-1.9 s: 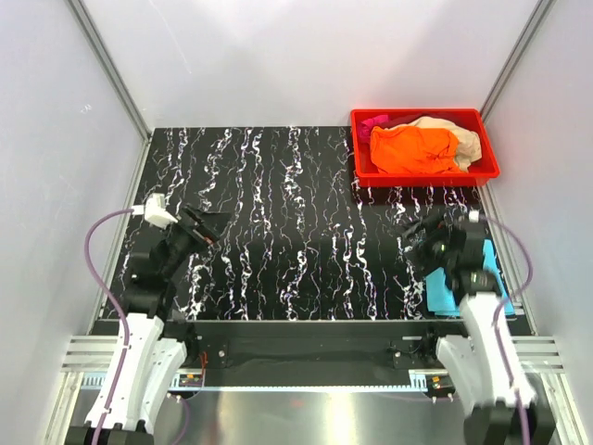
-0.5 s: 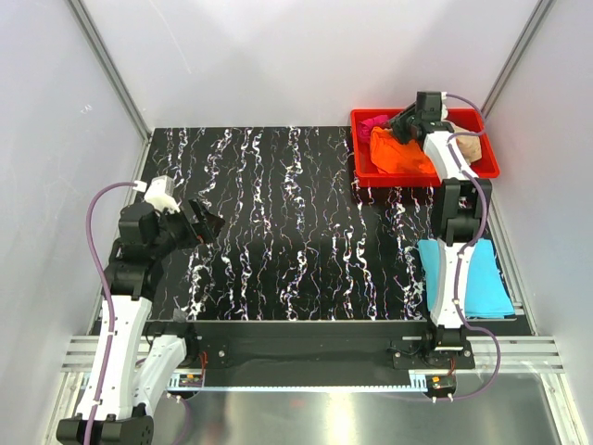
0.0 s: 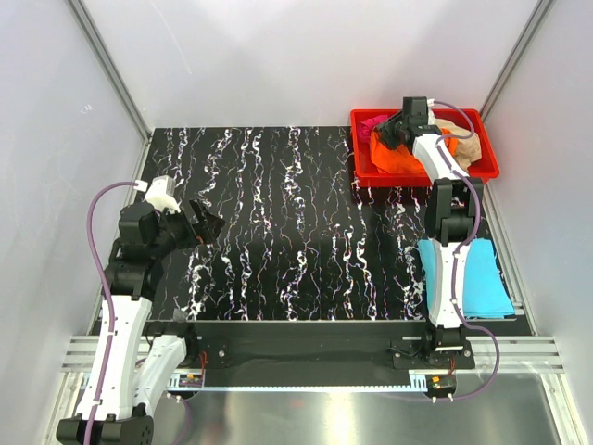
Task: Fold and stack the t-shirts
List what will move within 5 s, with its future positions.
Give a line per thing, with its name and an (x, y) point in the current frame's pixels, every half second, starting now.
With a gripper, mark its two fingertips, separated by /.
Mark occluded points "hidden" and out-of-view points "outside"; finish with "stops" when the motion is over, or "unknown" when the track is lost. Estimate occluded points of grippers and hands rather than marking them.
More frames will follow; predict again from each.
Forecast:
orange t-shirt: (411, 151) (411, 146) (411, 140) (389, 102) (307, 209) (288, 235) (288, 235) (289, 235) (292, 236) (292, 216) (282, 232)
beige t-shirt: (439, 143) (437, 143) (434, 144) (419, 147) stops
robot's left gripper: (195, 225)/(223, 220) (195, 225)/(223, 220) (198, 224)/(226, 221) (202, 228)/(229, 226) (172, 228)/(204, 221) (256, 237)/(279, 239) (298, 255)/(316, 262) (309, 259)/(313, 260) (299, 233)/(299, 233) (212, 172)/(212, 172) (192, 134)/(192, 134)
robot's right gripper: (375, 131)/(380, 139) (377, 131)/(378, 134) (387, 115)/(387, 115) outside (299, 196)/(312, 201) (332, 264)/(351, 270) (342, 264)/(350, 270) (330, 266)/(336, 271) (331, 260)/(331, 260) (378, 215)/(378, 215) (371, 159)/(371, 159)

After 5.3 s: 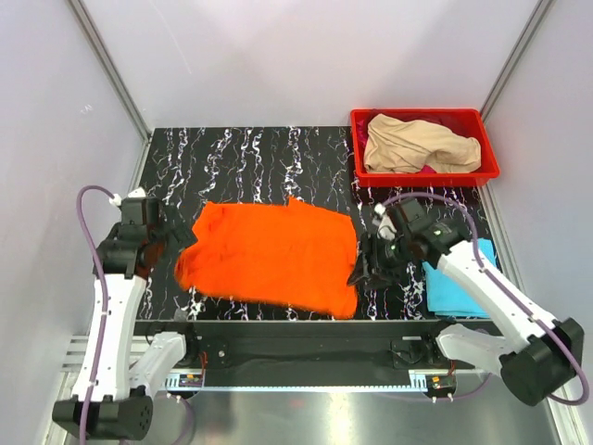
orange t-shirt: (272, 256) (271, 272) (271, 272) (279, 241) (283, 227) (283, 227) (283, 227) (283, 227) (292, 224) stops
robot's left gripper: (159, 255)/(190, 237) (203, 249)/(228, 238) (226, 245)/(243, 238) (237, 205)/(253, 196) (216, 221)/(236, 213) (209, 232)/(228, 224) (208, 234)/(226, 226) (209, 232)/(222, 227) (204, 220)/(224, 214) (229, 209)/(242, 209) (220, 209)/(220, 209)
robot's right gripper: (349, 282)/(363, 286) (339, 244)/(355, 252) (347, 243)/(349, 243) (353, 193)/(361, 195) (346, 208)/(355, 210) (342, 216)/(349, 218) (344, 217)/(351, 218) (347, 218)/(347, 218) (381, 228)/(381, 228) (378, 253)/(378, 253) (383, 254)/(383, 254)

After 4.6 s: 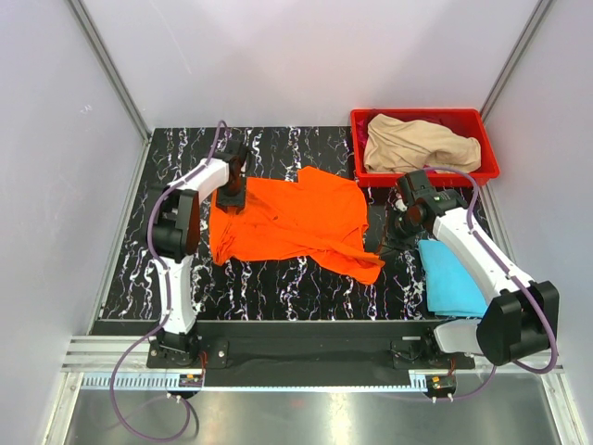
orange t-shirt: (296, 222) (293, 224) (290, 225) (290, 225) (290, 225) (290, 225) (290, 225) (290, 225) (290, 205) (292, 135) (283, 137)
robot's left gripper: (227, 211)/(236, 212) (203, 209)/(203, 209) (225, 224)/(245, 225) (211, 239)/(220, 237) (208, 244)/(216, 242) (206, 240)/(216, 238) (205, 236)/(215, 234) (208, 231)/(209, 231) (193, 158)/(193, 158) (152, 67)/(152, 67) (52, 42)/(52, 42)
robot's right gripper: (378, 253)/(378, 253) (394, 253)/(394, 253) (399, 256)/(399, 256) (393, 255)/(393, 255) (393, 255)/(393, 255) (393, 256)/(393, 256) (392, 256)/(392, 256) (392, 256)/(392, 256) (388, 191)/(388, 191) (427, 84)/(427, 84) (509, 109)/(509, 109)

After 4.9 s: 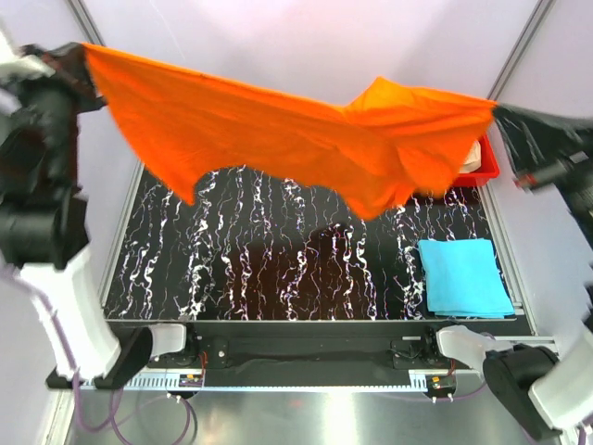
orange t-shirt: (283, 133) (282, 163) (281, 192) (280, 222) (276, 234) (272, 244) stops
robot's left gripper: (72, 41)/(72, 41) (85, 59)/(85, 59) (201, 155)/(201, 155) (203, 148)/(203, 148) (191, 155)/(191, 155) (186, 170)/(186, 170) (185, 180)/(185, 180) (162, 193)/(183, 187) (190, 167)/(198, 164) (197, 192)/(204, 188) (201, 187)/(206, 183)
robot's right gripper: (498, 100)/(498, 100) (430, 99)/(430, 99) (374, 149)/(374, 149) (365, 152)/(365, 152) (347, 186)/(347, 186) (344, 216)/(344, 216) (347, 234)/(347, 234) (342, 255)/(346, 256) (348, 233)/(359, 237) (362, 223)/(374, 229) (364, 210)/(372, 216)

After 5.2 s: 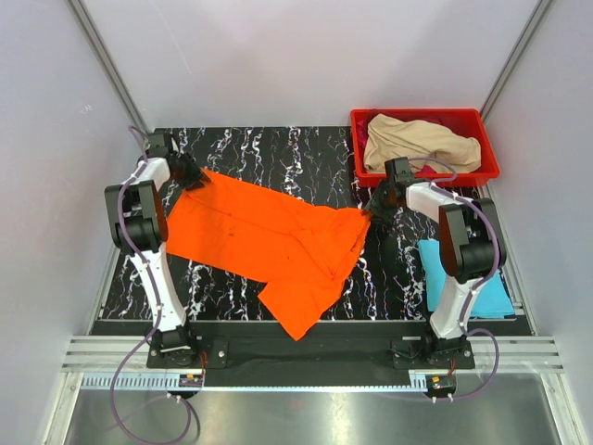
orange t-shirt: (271, 246) (273, 245) (273, 244) (273, 244) (273, 244) (273, 244) (273, 244) (273, 244) (272, 242) (268, 237) (265, 232)
robot's left gripper: (204, 185)/(209, 180) (205, 186)/(209, 181) (201, 185)/(210, 177) (251, 194)/(260, 192) (252, 218)/(263, 216) (235, 232)/(247, 229) (219, 230)/(231, 225) (214, 197)/(228, 192) (190, 198)/(203, 192) (176, 191)/(190, 183) (156, 213)/(171, 202)
robot's right gripper: (365, 214)/(371, 218) (379, 223)/(379, 223) (376, 214)/(382, 217) (335, 219)/(344, 221) (307, 225)/(317, 227) (311, 229)/(311, 229) (287, 246)/(296, 249) (340, 222)/(357, 227) (342, 223)/(359, 227) (330, 205)/(347, 207) (334, 228)/(353, 230)

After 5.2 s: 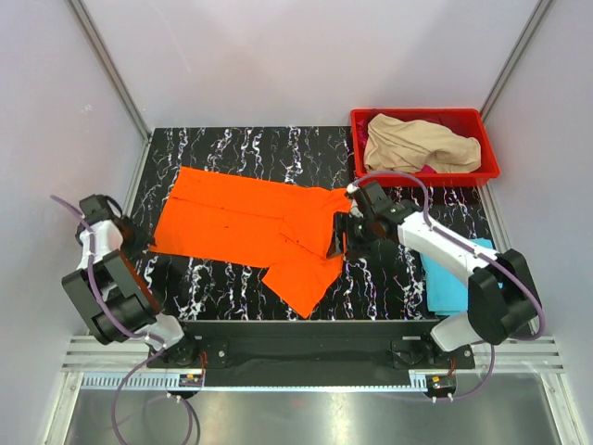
robot's right gripper: (329, 256)/(346, 257) (327, 275)/(342, 278) (328, 283)/(342, 287) (320, 285)/(333, 292) stops

